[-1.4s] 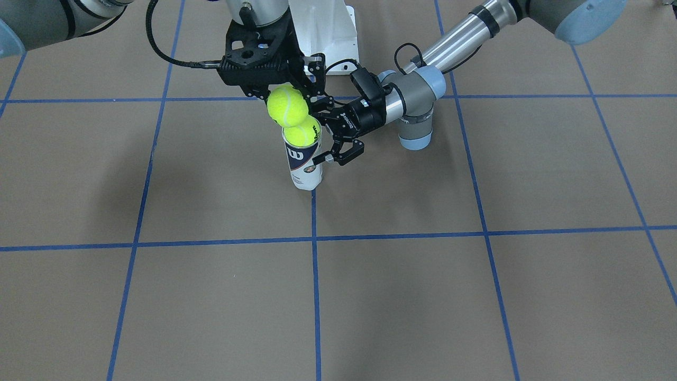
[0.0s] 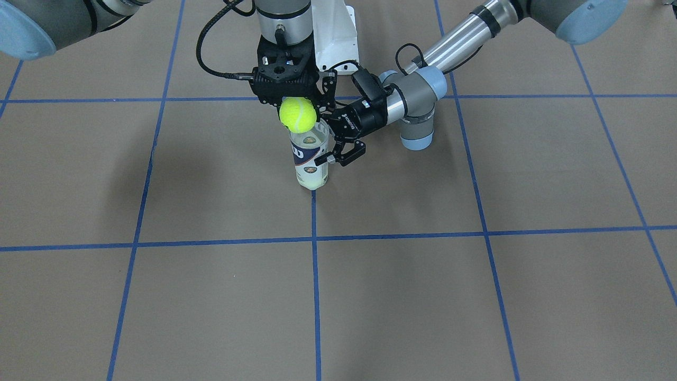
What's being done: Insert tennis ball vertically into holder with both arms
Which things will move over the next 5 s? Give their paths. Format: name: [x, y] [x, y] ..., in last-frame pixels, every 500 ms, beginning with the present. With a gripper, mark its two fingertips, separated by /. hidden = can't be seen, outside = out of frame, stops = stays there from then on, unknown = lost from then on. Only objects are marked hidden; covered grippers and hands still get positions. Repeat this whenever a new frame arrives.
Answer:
yellow tennis ball: [297, 114] [304, 130] [311, 146] stops
robot's left gripper: [314, 162]/[296, 131] [314, 162]/[296, 131] [315, 162]/[296, 131] [315, 162]/[296, 131] [317, 158]/[298, 127] [327, 144]/[307, 112] [344, 134]/[321, 101] [432, 181]/[397, 151] [552, 233]/[504, 206] outside/[630, 237] outside
robot's right gripper: [317, 120]/[285, 119] [320, 118]/[284, 117] [326, 114]/[281, 114] [328, 111]/[282, 111] [311, 116]/[262, 118] [255, 142]/[202, 146] [163, 184]/[103, 189] [11, 259]/outside outside outside outside

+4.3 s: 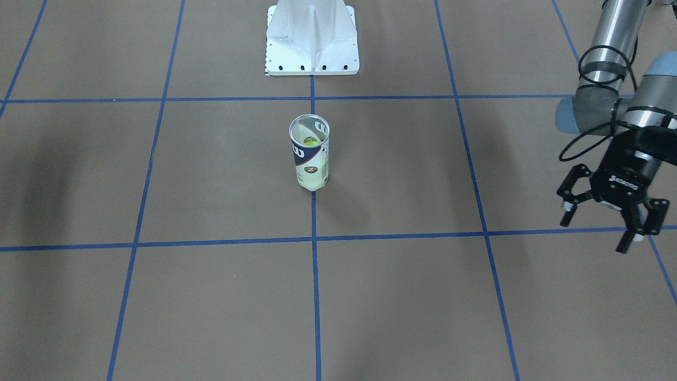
robot's left gripper: [619, 251]/[566, 227] outside/[669, 249] outside outside outside outside outside outside stops

